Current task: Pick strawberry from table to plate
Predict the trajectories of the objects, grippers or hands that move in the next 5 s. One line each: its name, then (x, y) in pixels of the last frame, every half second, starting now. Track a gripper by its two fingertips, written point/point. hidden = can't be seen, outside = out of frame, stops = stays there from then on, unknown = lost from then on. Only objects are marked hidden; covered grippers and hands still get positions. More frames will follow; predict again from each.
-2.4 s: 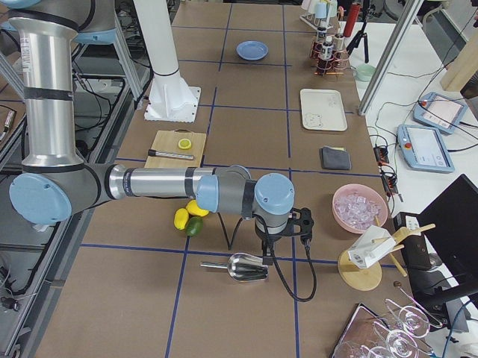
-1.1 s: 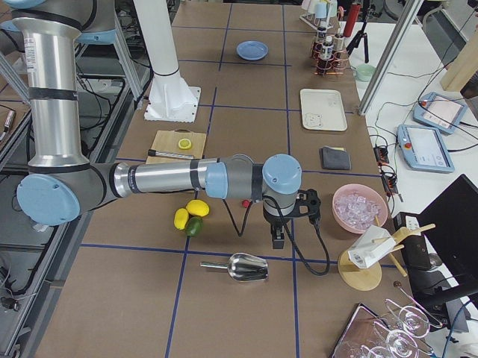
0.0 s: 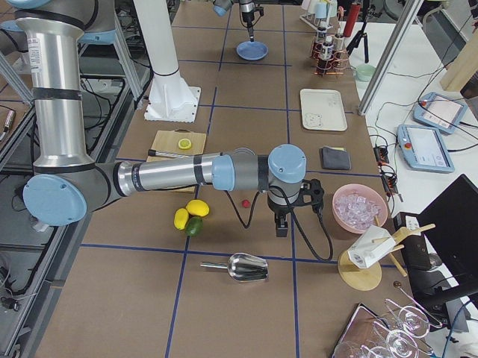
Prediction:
blue plate: (252, 51) (251, 50) (251, 50) (256, 49) (266, 50) (276, 51) (270, 66) (263, 83) (257, 93) (251, 102) (251, 103)
robot's left gripper: (250, 38)/(251, 43) (250, 42)/(250, 45) (250, 45)/(250, 46) (250, 46)/(250, 46) (251, 42)/(251, 42) (269, 42)/(269, 42) (264, 60)/(265, 61) (249, 84)/(249, 84) (244, 90)/(244, 90) (248, 79)/(251, 83) (256, 69)/(261, 74)
robot's right gripper: (278, 205)/(280, 231) (278, 204)/(280, 231) (281, 201)/(282, 227) (282, 199)/(283, 225) (281, 196)/(283, 222) (281, 180)/(282, 204) (277, 174)/(278, 195) (269, 177)/(268, 197) (266, 174)/(264, 193) (261, 176)/(260, 195) (252, 183)/(251, 202)

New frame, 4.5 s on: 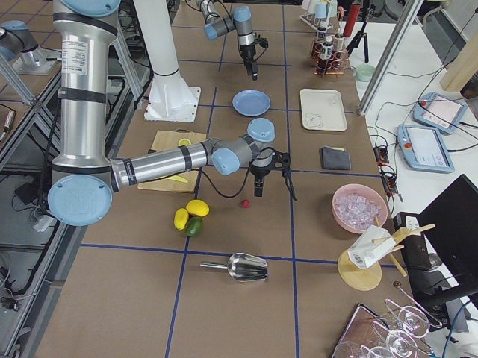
robot's left gripper: (248, 78)/(252, 82) (256, 69)/(261, 74) (257, 68)/(262, 72) (257, 68)/(262, 72) (257, 68)/(262, 72) (257, 68)/(262, 72) (257, 67)/(262, 72) (264, 60)/(269, 65) (274, 47)/(275, 54) (282, 35)/(281, 43) (284, 32)/(284, 40)
robot's right gripper: (261, 177)/(259, 196) (252, 184)/(251, 202) (250, 194)/(250, 212) (248, 195)/(248, 212) (245, 195)/(245, 211) (245, 200)/(245, 209) (248, 198)/(248, 204) (259, 167)/(259, 173) (267, 124)/(267, 130) (266, 106)/(266, 111) (261, 103)/(260, 107)

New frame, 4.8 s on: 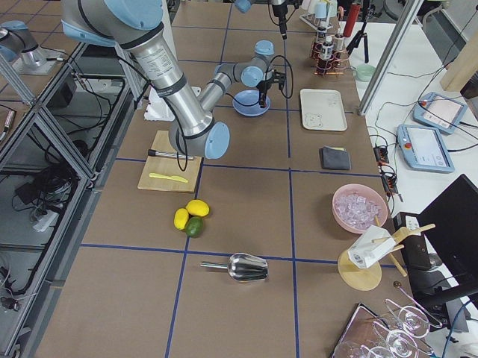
robot's left gripper: (284, 32)/(283, 41) (285, 32)/(284, 40) (285, 32)/(284, 40) (285, 32)/(284, 40) (285, 32)/(284, 40) (285, 31)/(285, 40) (286, 30)/(285, 38) (291, 18)/(288, 26) outside/(292, 4) outside outside
robot's right gripper: (263, 104)/(262, 108) (258, 102)/(257, 106) (254, 102)/(253, 106) (251, 103)/(250, 107) (249, 104)/(248, 108) (250, 97)/(248, 107) (261, 87)/(258, 99) (278, 97)/(279, 110) (289, 135)/(295, 152) (266, 182)/(273, 205) (268, 199)/(274, 223)

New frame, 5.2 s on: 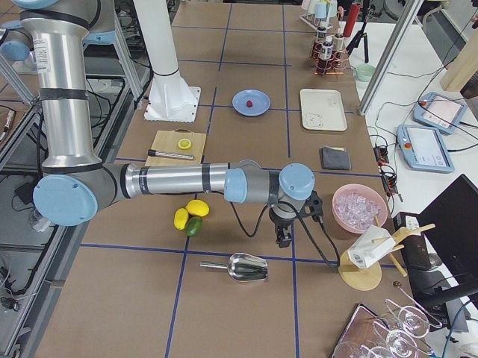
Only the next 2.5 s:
robot's right gripper: (273, 215)/(279, 241) (272, 228)/(278, 254) (270, 228)/(275, 255) (264, 228)/(269, 255) stops

